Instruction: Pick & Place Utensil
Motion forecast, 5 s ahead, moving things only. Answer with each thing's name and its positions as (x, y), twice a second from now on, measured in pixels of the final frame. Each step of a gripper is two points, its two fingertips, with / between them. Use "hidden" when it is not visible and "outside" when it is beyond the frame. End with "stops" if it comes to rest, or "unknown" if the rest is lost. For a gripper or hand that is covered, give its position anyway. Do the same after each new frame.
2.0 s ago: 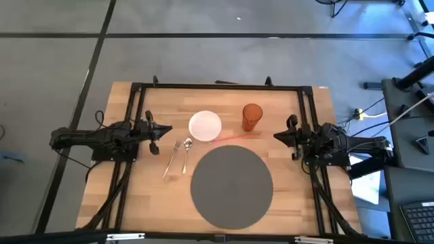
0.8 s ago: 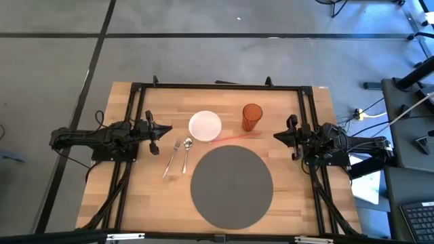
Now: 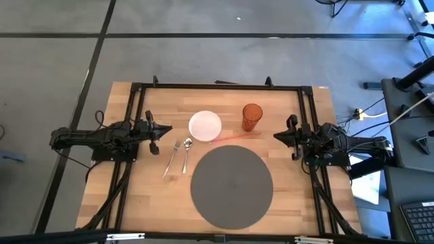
robot's left gripper: (172, 128)/(172, 128) (172, 128)/(172, 128) (172, 128)/(172, 128) (172, 128)/(172, 128) (172, 128)/(172, 128) (172, 128)/(172, 128) (172, 127)/(172, 127) (184, 125)/(184, 125) (206, 128)/(206, 130) (206, 133)/(206, 143) (203, 133)/(204, 143)

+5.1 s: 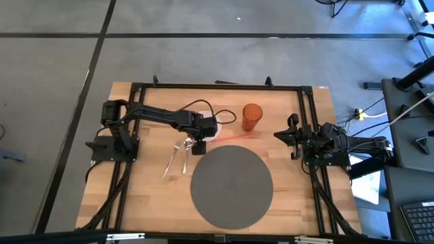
white bowl: (205, 126) (205, 124) (207, 127) (216, 146) (224, 165) (231, 182) stops
robot's left gripper: (203, 134)/(204, 144) (202, 136)/(202, 139) (210, 143)/(210, 143) (220, 186)/(220, 186) (222, 194)/(222, 194) (221, 197)/(221, 197) (223, 199)/(220, 203) (219, 183)/(217, 187) (215, 141)/(215, 141) (189, 118)/(189, 118) (186, 121)/(186, 121)

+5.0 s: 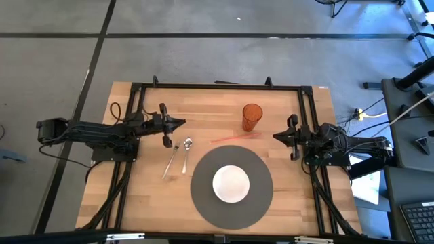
orange plastic cup: (252, 117) (252, 117) (252, 117) (252, 117) (252, 117) (252, 117) (252, 117) (252, 117) (253, 115) (260, 134) (260, 152)
robot's right gripper: (274, 137)/(274, 136) (274, 137)/(273, 136) (273, 135)/(273, 134) (274, 119)/(274, 118) (254, 120)/(254, 115) (255, 126)/(253, 113) (252, 127)/(250, 115) (251, 126)/(250, 117) (254, 121)/(254, 121) (265, 140)/(265, 139) (267, 164)/(267, 163)

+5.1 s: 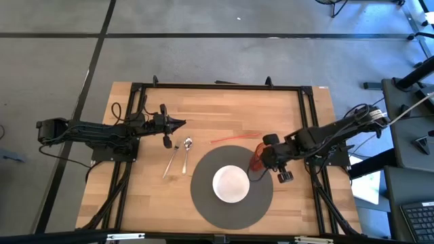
red straw: (236, 138) (236, 138) (236, 138) (236, 138) (236, 138) (236, 138) (236, 138) (236, 138) (236, 135) (241, 127) (248, 119)
robot's left gripper: (186, 122)/(186, 122) (186, 122)/(186, 122) (186, 122)/(186, 122) (186, 122)/(186, 122) (196, 120)/(197, 120) (211, 141)/(211, 145) (213, 138)/(212, 144) (213, 140)/(213, 145) (213, 139)/(213, 139) (214, 120)/(214, 120) (218, 114)/(218, 114)
robot's right gripper: (266, 165)/(266, 164) (263, 167)/(262, 165) (263, 167)/(259, 160) (252, 122)/(252, 121) (247, 118)/(247, 118) (256, 123)/(256, 122) (256, 123)/(256, 123) (257, 124)/(256, 124) (257, 124)/(257, 124) (256, 123)/(256, 123) (263, 121)/(263, 121)

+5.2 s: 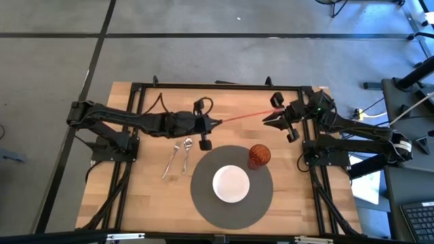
red straw: (251, 115) (253, 114) (256, 114) (257, 114) (256, 116) (261, 125) (267, 137) (260, 149) (256, 157) (255, 155) (257, 149)
robot's left gripper: (221, 121)/(221, 121) (224, 125)/(224, 125) (227, 121)/(227, 121) (229, 121)/(229, 121) (229, 121)/(229, 121) (209, 128)/(210, 130) (190, 122)/(190, 122) (181, 117)/(181, 118) (184, 121)/(184, 121) stops
robot's right gripper: (266, 121)/(265, 119) (283, 123)/(275, 105) (285, 116)/(281, 100) (283, 112)/(280, 101) (281, 108)/(281, 107) (276, 110)/(276, 110) (288, 124)/(288, 124) (270, 137)/(270, 137) (254, 150)/(254, 150) (255, 154)/(253, 148) (287, 131)/(286, 120)

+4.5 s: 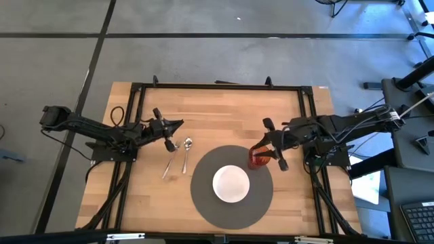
robot's left gripper: (184, 121)/(184, 121) (184, 121)/(184, 121) (184, 122)/(184, 122) (185, 134)/(185, 134) (184, 135)/(184, 135) (190, 151)/(190, 151) (193, 155)/(192, 156) (193, 151)/(188, 157) (191, 150)/(185, 154) (188, 151)/(183, 154) (188, 153)/(185, 155)
robot's right gripper: (255, 154)/(253, 148) (287, 131)/(286, 120) (295, 134)/(295, 134) (285, 142)/(285, 142) stops

